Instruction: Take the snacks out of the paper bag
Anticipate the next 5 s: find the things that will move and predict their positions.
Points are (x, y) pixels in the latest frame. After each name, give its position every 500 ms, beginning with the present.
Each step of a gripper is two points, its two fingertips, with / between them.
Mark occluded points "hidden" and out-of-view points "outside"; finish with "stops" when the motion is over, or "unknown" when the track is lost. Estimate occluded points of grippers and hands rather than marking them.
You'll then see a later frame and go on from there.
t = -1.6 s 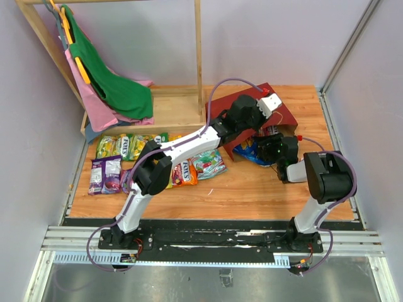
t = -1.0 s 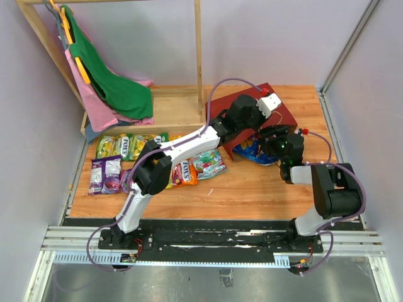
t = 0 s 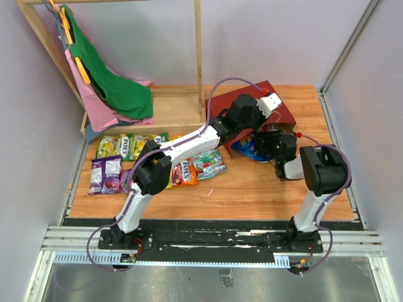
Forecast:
purple candy packet: (269, 128) hidden hidden hidden hidden hidden hidden (276, 150) (301, 147) (310, 150) (306, 158)
robot's left gripper: (267, 116)/(268, 116) (267, 116)/(267, 116) (267, 116)/(268, 116) (267, 116)/(268, 116) (267, 116)/(267, 116) (267, 116)/(267, 116) (267, 109)/(267, 109) (263, 105)/(263, 105) (262, 105)/(262, 105) (262, 106)/(262, 106) (262, 108)/(263, 109)
robot's right gripper: (254, 132)/(254, 138) (254, 129)/(255, 135) (254, 126)/(255, 132) (250, 129)/(251, 137) (250, 126)/(251, 133) (251, 130)/(251, 130) (255, 133)/(255, 133) (289, 141)/(289, 142) (309, 144)/(309, 144) (324, 142)/(324, 143) (297, 137)/(302, 152)

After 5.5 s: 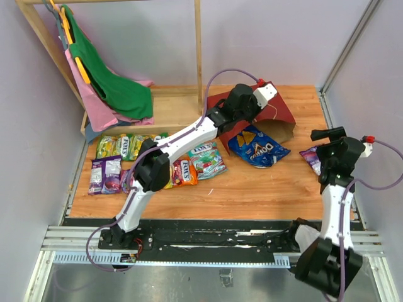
red paper bag: (251, 116) (250, 116) (250, 115) (248, 115) (247, 113) (246, 112) stops
blue Doritos bag: (258, 147) (257, 147) (256, 146) (254, 145) (251, 143) (248, 142) (243, 140) stops
purple candy packet: (314, 159) (315, 159) (315, 154) (314, 142) (312, 137) (307, 129) (299, 119) (296, 116) (297, 115) (298, 114) (297, 112)
robot's left gripper: (259, 108)/(259, 109) (258, 109)/(258, 109) (257, 107)/(258, 107) (255, 106)/(255, 106) (251, 105)/(251, 105) (248, 104)/(248, 104) (243, 102)/(243, 102) stops
robot's right gripper: (315, 131)/(323, 150) (318, 153)/(327, 173) (313, 148)/(323, 167) (304, 135)/(314, 152) (298, 121)/(305, 138) (290, 109)/(297, 126) (281, 98)/(288, 114) (280, 90)/(288, 106) (294, 109)/(301, 122) (301, 125)/(306, 133) (304, 114)/(308, 122)

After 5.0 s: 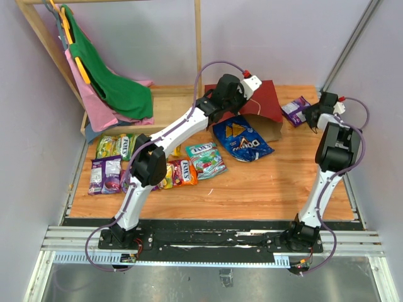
blue Doritos bag: (242, 138) (242, 138) (242, 138) (241, 138) (239, 138) (239, 138) (239, 138) (240, 136) (247, 136) (259, 142) (272, 152)
purple candy packet: (297, 111) (290, 104) stops
robot's right gripper: (304, 114)/(307, 121) (292, 104)/(300, 116) (282, 121)/(292, 137) (251, 146)/(266, 156) (239, 142)/(255, 148) (247, 146)/(264, 152) (257, 149)/(272, 158) (262, 152)/(266, 155) (270, 143)/(270, 143) (289, 145)/(289, 145) (306, 149)/(306, 149)

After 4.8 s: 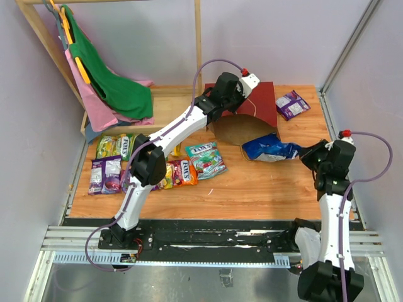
blue Doritos bag: (269, 148) (278, 158) (281, 162) (281, 162) (280, 162) (277, 161) (279, 164) (287, 169) stops
robot's left gripper: (238, 101)/(239, 101) (238, 100)/(238, 100) (238, 101)/(239, 101) (240, 102)/(241, 102) (244, 78)/(244, 78) (245, 73)/(245, 73) (242, 76)/(242, 76) (239, 74)/(239, 74) (236, 74)/(236, 74) stops
robot's right gripper: (301, 150)/(301, 150) (316, 143)/(326, 157) (301, 157)/(310, 173) (295, 172)/(302, 188) (282, 162)/(293, 177) (263, 148)/(277, 158) (278, 168)/(294, 181) (313, 178)/(324, 199) (277, 150)/(299, 158) (252, 158)/(273, 158) (256, 149)/(278, 151)

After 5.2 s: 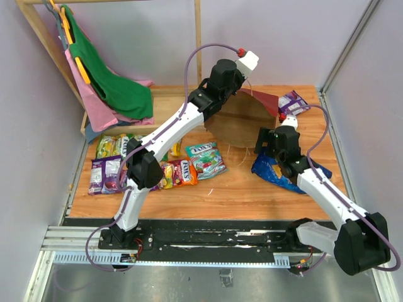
red paper bag: (242, 116) (242, 116) (241, 115) (237, 106) (235, 101) (236, 100) (237, 100) (237, 99) (237, 99) (240, 93) (243, 85)
robot's left gripper: (235, 75)/(235, 75) (235, 75)/(235, 75) (228, 71)/(243, 83) (211, 57)/(233, 71) (157, 81)/(183, 87) (167, 130)/(187, 131) (180, 103)/(201, 105) (191, 84)/(205, 86) (200, 90)/(203, 90) (204, 84)/(204, 84) (209, 81)/(209, 81)
robot's right gripper: (258, 142)/(280, 146) (272, 127)/(282, 129) (276, 122)/(276, 122) (274, 103)/(274, 103) (272, 108)/(272, 108) (272, 109)/(272, 109) (272, 109)/(272, 109) (271, 110)/(271, 110) (271, 111)/(271, 111) (271, 105)/(273, 105) (276, 99)/(277, 99)

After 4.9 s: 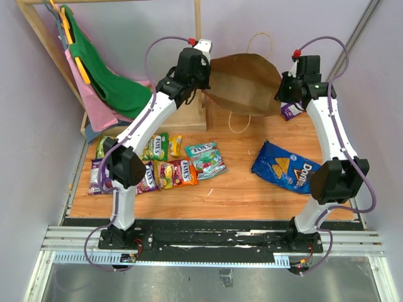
red paper bag: (242, 85) (244, 89) (246, 92) (247, 94) (248, 97) (248, 97) (248, 96) (248, 95) (246, 88) (248, 91) (248, 94)
robot's left gripper: (209, 78)/(209, 78) (213, 90)/(213, 90) (216, 93)/(217, 93) (211, 91)/(212, 91) (211, 88)/(211, 88) (211, 88)/(212, 88) (212, 89)/(212, 89) (206, 88)/(218, 88) (195, 82)/(218, 82) (186, 104)/(208, 105) (227, 139)/(244, 149)
robot's right gripper: (275, 98)/(277, 98) (279, 93)/(281, 93) (275, 93)/(282, 94) (271, 94)/(293, 97) (277, 122)/(299, 127) (267, 124)/(284, 126) (263, 122)/(278, 122) (257, 121)/(271, 120) (255, 103)/(271, 101) (258, 101)/(278, 99) (262, 133)/(281, 139)

